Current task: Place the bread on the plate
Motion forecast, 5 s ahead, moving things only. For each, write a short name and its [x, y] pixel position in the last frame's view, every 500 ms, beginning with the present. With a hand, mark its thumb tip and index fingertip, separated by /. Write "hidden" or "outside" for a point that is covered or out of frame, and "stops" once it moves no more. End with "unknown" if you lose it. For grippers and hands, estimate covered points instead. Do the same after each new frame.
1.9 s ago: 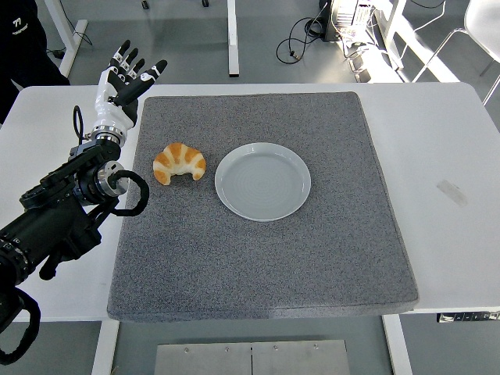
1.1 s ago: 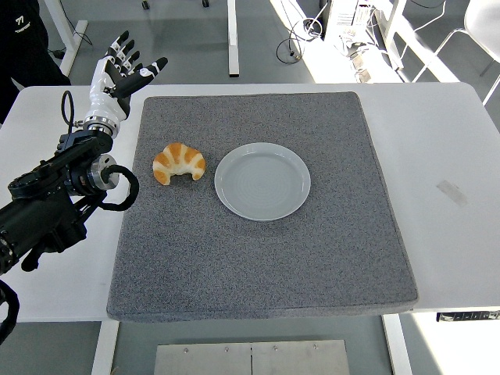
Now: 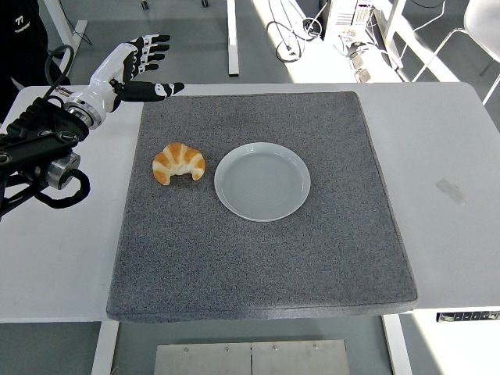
black and white robot hand: [183, 86]/[170, 37] [189, 119]/[186, 70] [191, 125]/[190, 76] [184, 140]/[188, 95] [174, 159]/[183, 115] [169, 169]/[180, 121] [174, 175]/[184, 127] [177, 176]/[188, 140] [176, 173]/[186, 147] [176, 169]/[184, 152] [177, 169]/[185, 152]

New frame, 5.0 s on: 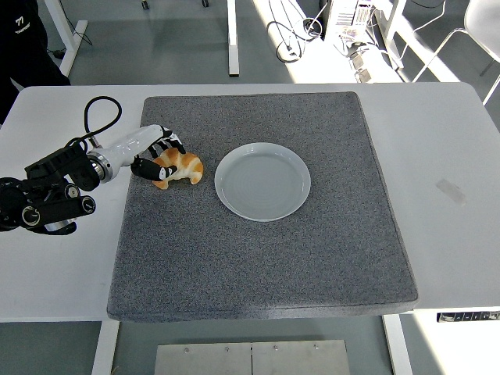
croissant: [177, 166] [182, 140] [184, 114] [215, 116] [245, 128] [261, 153] [260, 169] stops
black and white robot hand: [177, 169]/[185, 152] [180, 141]/[187, 124] [183, 115]/[190, 99] [213, 118]/[220, 103] [243, 129]/[250, 116] [260, 154]/[267, 142] [259, 170]/[266, 158] [260, 176]/[271, 145] [256, 130]/[259, 82] [209, 82]/[191, 43] [157, 63]/[126, 37]

